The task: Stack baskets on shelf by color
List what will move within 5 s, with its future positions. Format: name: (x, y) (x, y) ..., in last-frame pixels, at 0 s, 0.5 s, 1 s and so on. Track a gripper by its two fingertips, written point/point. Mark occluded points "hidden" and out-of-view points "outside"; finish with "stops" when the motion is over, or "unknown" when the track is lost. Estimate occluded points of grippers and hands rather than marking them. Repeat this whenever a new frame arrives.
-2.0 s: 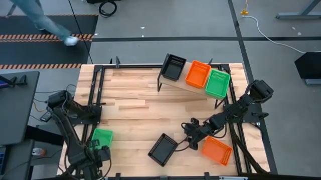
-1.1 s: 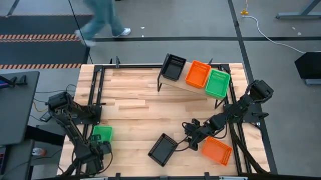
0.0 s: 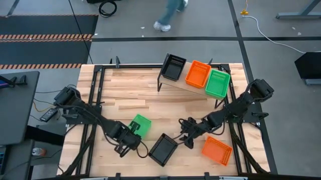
green plastic basket: (139, 127) (145, 125) (153, 125) (156, 126) (156, 126) (163, 127) (175, 122) (191, 106) (207, 90) (222, 80) (223, 80)
robot's left gripper: (133, 140)/(133, 140) (137, 137)/(137, 137) (146, 136)/(146, 136) (148, 136)/(148, 136) (149, 135)/(149, 135) (154, 135)/(152, 138) (153, 125)/(151, 129) (155, 117)/(154, 120) (151, 111)/(150, 114) (151, 105)/(150, 107) (151, 104)/(150, 107)
robot's right gripper: (179, 139)/(181, 133) (168, 124)/(170, 117) (167, 122)/(169, 116) (164, 123)/(166, 117) (164, 122)/(165, 119) (165, 120)/(165, 120) (175, 110)/(175, 110) (192, 91)/(192, 91) (211, 80)/(211, 80) (229, 69)/(229, 69) (229, 68)/(229, 68)

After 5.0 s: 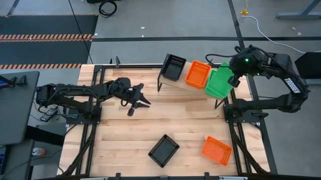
green plastic basket: (223, 80) (221, 80) (219, 83) (218, 85) (218, 85) (218, 85) (218, 85) (218, 83) (218, 81) stops
robot's left gripper: (151, 104)/(150, 107) (150, 106)/(149, 108) (149, 108)/(149, 109) (149, 108)/(148, 109) (147, 109)/(147, 110) (147, 112)/(147, 113) (145, 118)/(144, 119) (144, 123)/(144, 124) stops
robot's right gripper: (229, 68)/(229, 68) (226, 69)/(226, 69) (226, 72)/(227, 71) (227, 73)/(231, 66) (218, 88)/(221, 83) (211, 103)/(213, 97) (212, 109)/(213, 103) (214, 107)/(216, 101) (213, 100)/(215, 94) (209, 111)/(212, 106) (212, 128)/(214, 123)

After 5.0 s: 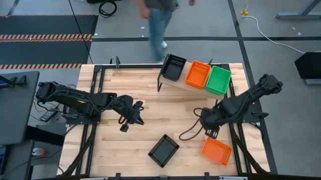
orange plastic basket: (217, 150) (217, 151) (218, 152) (220, 154) (220, 154) (212, 148) (204, 140) (197, 134) (197, 134) (194, 126) (191, 114)
robot's left gripper: (144, 124)/(143, 125) (145, 123)/(144, 125) (143, 128)/(143, 129) (142, 132)/(141, 133) (141, 133)/(141, 134) (142, 131)/(142, 132) (140, 136)/(140, 137) stops
robot's right gripper: (212, 128)/(214, 123) (210, 142)/(209, 136) (206, 143)/(205, 136) (211, 146)/(209, 140) (209, 148)/(207, 142) (199, 140)/(198, 134) (197, 125)/(198, 119) (206, 151)/(205, 145) (206, 152)/(206, 145) (204, 151)/(204, 148) (195, 137)/(195, 137)

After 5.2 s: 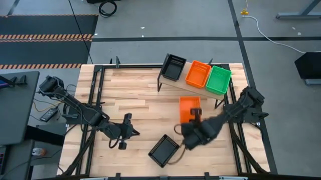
orange plastic basket: (190, 110) (194, 81) (197, 64) (198, 67) (198, 70) (198, 72) stops
black plastic basket: (164, 150) (164, 150) (164, 150) (164, 150) (164, 150) (164, 150) (164, 150) (164, 150) (164, 150) (163, 143) (174, 109)
robot's left gripper: (140, 134)/(140, 135) (141, 136)/(141, 136) (148, 141)/(148, 141) (150, 139)/(150, 140) (148, 138)/(148, 139) (148, 140)/(148, 141) (149, 143)/(148, 150) (155, 154)/(153, 162) (154, 155)/(150, 162) (156, 152)/(155, 152) (166, 123)/(166, 124)
robot's right gripper: (190, 124)/(190, 124) (186, 95)/(186, 95) (192, 78)/(192, 78) (194, 79)/(194, 78) (195, 82)/(196, 81) (197, 85)/(199, 80) (196, 106)/(198, 101) (205, 128)/(207, 123) (199, 144)/(202, 138) (200, 148)/(203, 143) (196, 144)/(199, 138)

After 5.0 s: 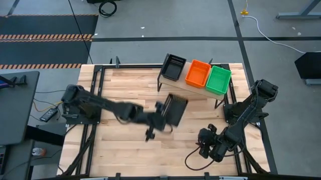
black plastic basket: (174, 109) (174, 75) (172, 61) (173, 60) (174, 61) (174, 62) (174, 62) (174, 63) (174, 65) stops
robot's left gripper: (166, 123)/(166, 124) (169, 88)/(169, 88) (167, 70)/(167, 70) (167, 70)/(167, 70) (168, 72)/(168, 72) (168, 72)/(168, 72) (168, 72)/(168, 72) (169, 71)/(169, 72) (169, 70)/(169, 73) stops
robot's right gripper: (196, 144)/(199, 138) (190, 138)/(192, 131) (187, 134)/(188, 127) (185, 131)/(187, 124) stops

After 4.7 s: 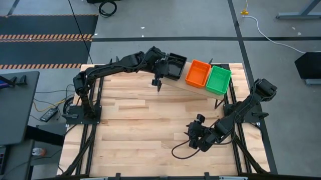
robot's left gripper: (169, 70)/(168, 74) (169, 72)/(168, 75) (164, 63)/(164, 66) (157, 66)/(156, 68) (153, 68)/(153, 69) (146, 69)/(146, 70) stops
robot's right gripper: (184, 132)/(186, 126) (184, 133)/(186, 127) (184, 128)/(186, 122) (193, 101)/(196, 96) (201, 81)/(205, 76) (201, 75)/(205, 72) (194, 73)/(198, 69) (191, 74)/(194, 71) (187, 75)/(191, 72) (192, 79)/(196, 76) (191, 77)/(195, 74)

